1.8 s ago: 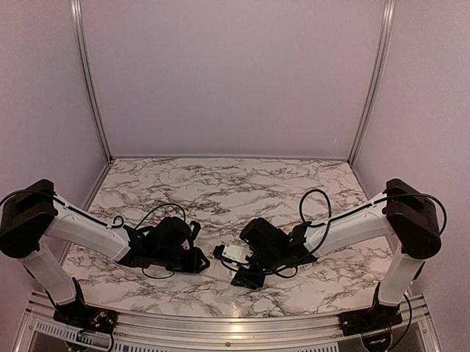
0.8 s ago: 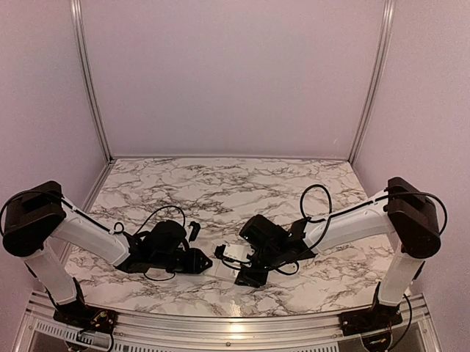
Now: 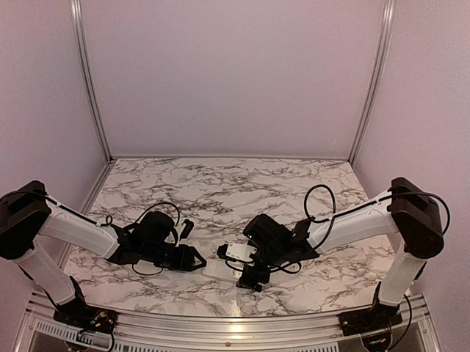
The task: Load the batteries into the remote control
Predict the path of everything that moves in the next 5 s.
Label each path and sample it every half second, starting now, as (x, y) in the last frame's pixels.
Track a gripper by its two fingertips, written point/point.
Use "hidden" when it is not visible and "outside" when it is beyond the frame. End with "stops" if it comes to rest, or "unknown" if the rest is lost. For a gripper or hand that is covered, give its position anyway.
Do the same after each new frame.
white remote control: (228, 271) (228, 272) (229, 273) (229, 273) (229, 272) (230, 269) (229, 266) (230, 266) (232, 263) stops
robot's left gripper: (194, 264)/(206, 264) (199, 265)/(208, 266) (206, 265)/(213, 267) (207, 266)/(211, 267) (204, 269)/(212, 270) (187, 257)/(205, 261) (202, 259)/(222, 271) (214, 267)/(229, 281) (222, 264)/(234, 276) (221, 263)/(231, 271) (224, 265)/(226, 274)
robot's right gripper: (238, 285)/(245, 258) (240, 287)/(245, 262) (241, 284)/(244, 267) (241, 284)/(244, 268) (241, 284)/(244, 266) (247, 274)/(257, 250) (250, 253)/(266, 230) (255, 218)/(277, 199) (270, 208)/(291, 195) (267, 221)/(279, 207) (259, 240)/(262, 219)

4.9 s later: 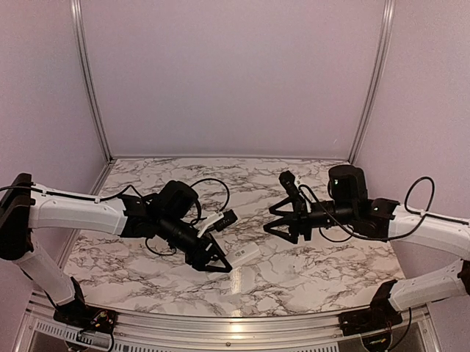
white remote control: (234, 260) (226, 270) (219, 277) (218, 278) (219, 281) (222, 277) (222, 272) stops
robot's left gripper: (226, 260)/(230, 269) (216, 274)/(214, 281) (216, 276)/(211, 281) (214, 281)/(209, 283) (212, 242)/(213, 251) (198, 232)/(201, 248) (209, 251)/(207, 268) (216, 264)/(216, 275) (216, 261)/(217, 276) (213, 257)/(213, 271) (204, 265)/(204, 277)
robot's right gripper: (264, 229)/(270, 212) (256, 272)/(252, 245) (250, 281)/(245, 257) (242, 276)/(240, 268) (244, 280)/(242, 274) (246, 271)/(245, 266) stops

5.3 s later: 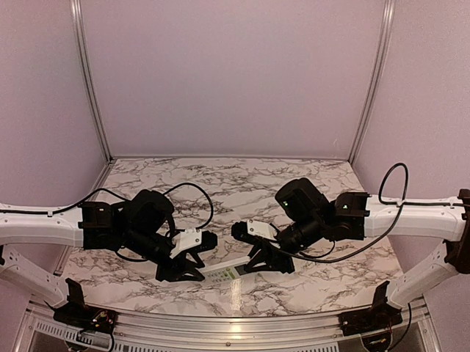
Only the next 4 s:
white remote control: (224, 271) (225, 271) (222, 246) (219, 227) (217, 231) (216, 235) stops
robot's left gripper: (203, 267)/(203, 279) (204, 273)/(204, 279) (200, 264)/(201, 268) (211, 242)/(214, 242) (213, 245)/(217, 244) (214, 248)/(219, 245) (193, 247)/(215, 240) (161, 203)/(189, 200) (136, 215)/(163, 211)
robot's right gripper: (245, 270)/(245, 266) (246, 271)/(245, 266) (251, 250)/(253, 217) (255, 226)/(268, 200) (251, 220)/(266, 197) (250, 222)/(266, 199) (250, 224)/(265, 200) (251, 215)/(267, 197) (269, 232)/(286, 223)

